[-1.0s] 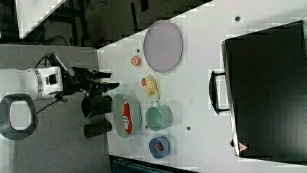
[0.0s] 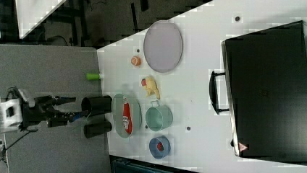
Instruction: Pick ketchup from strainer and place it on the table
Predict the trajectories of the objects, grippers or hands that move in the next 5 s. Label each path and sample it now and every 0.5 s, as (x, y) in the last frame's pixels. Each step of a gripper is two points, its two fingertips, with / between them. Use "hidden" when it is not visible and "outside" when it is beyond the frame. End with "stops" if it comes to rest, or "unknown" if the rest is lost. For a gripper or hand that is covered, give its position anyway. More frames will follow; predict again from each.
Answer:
red ketchup bottle: (127, 116) (127, 116) (127, 116) (127, 116) (127, 116) (127, 116) (127, 115) (118, 119) (107, 117) (101, 109) (122, 100)
black robot gripper: (76, 99)/(88, 113) (79, 113)/(86, 120) (84, 123)/(89, 126) (100, 124)/(104, 125) (116, 124)/(120, 125) (127, 123)/(130, 124) (128, 121)/(130, 122) (119, 125)/(121, 126) (108, 124)/(111, 125) (102, 116)/(105, 117) (123, 109)/(126, 110)

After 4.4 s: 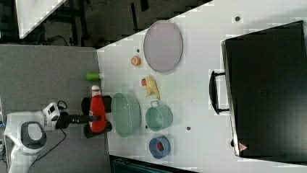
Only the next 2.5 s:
red ketchup bottle: (97, 110) (118, 102) (139, 94) (160, 88) (174, 96) (186, 103)
black robot gripper: (98, 118)/(101, 118) (119, 110)/(122, 111) (140, 103)/(142, 104) (159, 98)/(161, 99) (172, 103)/(175, 105) (183, 108)/(186, 110)

